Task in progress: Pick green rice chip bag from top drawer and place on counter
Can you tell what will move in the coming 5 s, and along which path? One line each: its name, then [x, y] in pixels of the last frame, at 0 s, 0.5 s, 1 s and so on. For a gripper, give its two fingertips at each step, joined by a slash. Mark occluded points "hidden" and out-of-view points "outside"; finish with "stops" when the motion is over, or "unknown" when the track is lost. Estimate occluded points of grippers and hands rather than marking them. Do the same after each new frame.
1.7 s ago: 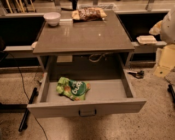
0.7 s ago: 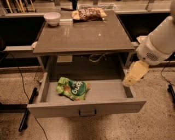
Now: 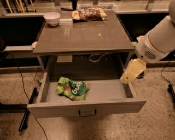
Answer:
robot gripper with yellow fingers: [122, 82]/[122, 77] [110, 88]/[109, 83] [99, 91]/[99, 85] [90, 92]/[90, 87] [81, 94]/[81, 88] [78, 93]/[78, 87] [76, 94]/[76, 87] [74, 95]/[74, 88] [73, 94]/[73, 87] [75, 91]/[74, 86] [76, 88]/[75, 84]

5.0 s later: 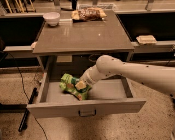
green rice chip bag: [76, 86] [86, 80] [92, 74] [96, 67] [98, 56] [100, 44] [100, 37] [98, 30] [95, 24] [92, 21] [92, 21]
robot gripper with yellow fingers: [76, 88]/[75, 84] [86, 80]/[85, 78] [93, 75]/[92, 72] [97, 68]/[96, 65] [99, 56]/[98, 53] [101, 45]/[100, 42] [100, 37]/[99, 34] [97, 30]/[97, 28] [93, 24]/[93, 21] [91, 21]/[91, 19] [90, 21]/[90, 18]

